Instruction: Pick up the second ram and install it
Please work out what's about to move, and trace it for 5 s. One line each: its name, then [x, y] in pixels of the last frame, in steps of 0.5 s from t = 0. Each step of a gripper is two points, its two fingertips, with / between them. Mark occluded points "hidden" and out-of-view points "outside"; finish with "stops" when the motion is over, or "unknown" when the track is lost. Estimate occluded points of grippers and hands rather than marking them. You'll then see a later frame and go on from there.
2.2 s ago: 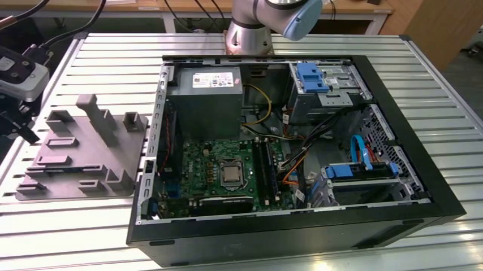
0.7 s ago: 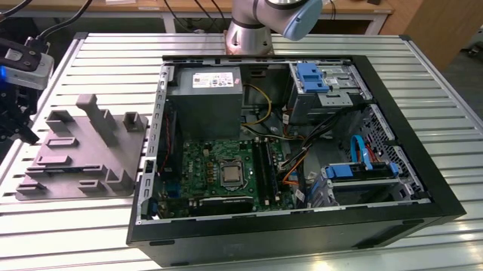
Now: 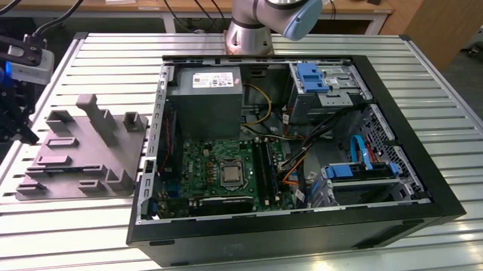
gripper: [36, 152]/[36, 152] [36, 152]/[36, 152] [36, 153]/[36, 153] [37, 154]/[37, 154] [39, 155]/[39, 155] [43, 158]/[42, 158] [47, 160]/[46, 160] [50, 162]/[50, 162] [53, 164]/[53, 164] [55, 166]/[55, 166] [58, 168]/[58, 168]

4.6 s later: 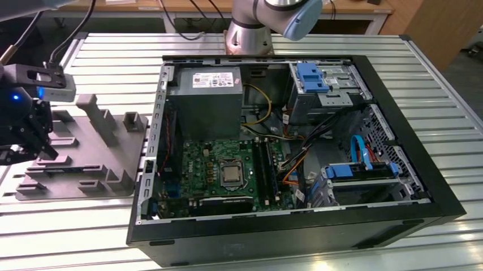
gripper: [56, 166]/[56, 167] [58, 168]/[58, 168] [59, 169]/[59, 169] [63, 171]/[63, 171] stops

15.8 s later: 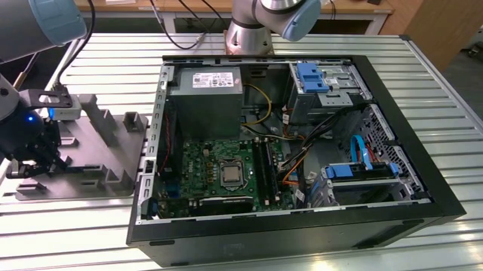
dark RAM stick: [64, 170] [64, 170] [64, 170] [63, 169] [63, 169] [63, 169] [62, 169] [59, 165] [55, 161] [53, 158] [50, 155]
gripper: [66, 176]/[66, 177] [66, 176]/[66, 177] [65, 176]/[65, 177] [65, 176]/[65, 176] [65, 176]/[65, 176] [65, 176]/[65, 176] [64, 175]/[64, 176] [59, 171]/[59, 172] [56, 168]/[55, 169] [54, 166]/[54, 167] [49, 162]/[49, 163]

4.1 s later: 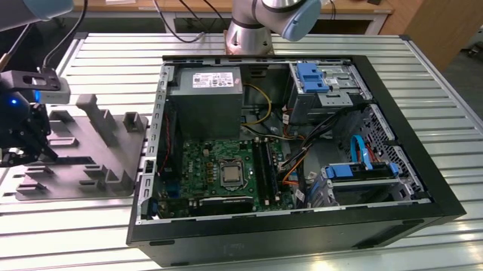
dark RAM stick: [55, 161] [52, 158] [49, 154] [45, 150] [40, 145] [35, 140] [29, 135] [24, 130] [18, 124] [12, 117] [5, 109]
gripper: [56, 168]/[55, 169] [53, 166]/[53, 166] [48, 161]/[48, 162] [43, 157]/[43, 158] [38, 153]/[38, 153] [33, 148]/[33, 149] [29, 144]/[28, 145] [23, 139]/[23, 140] [17, 133]/[16, 134] [9, 126]/[9, 127] [1, 119]/[1, 120]

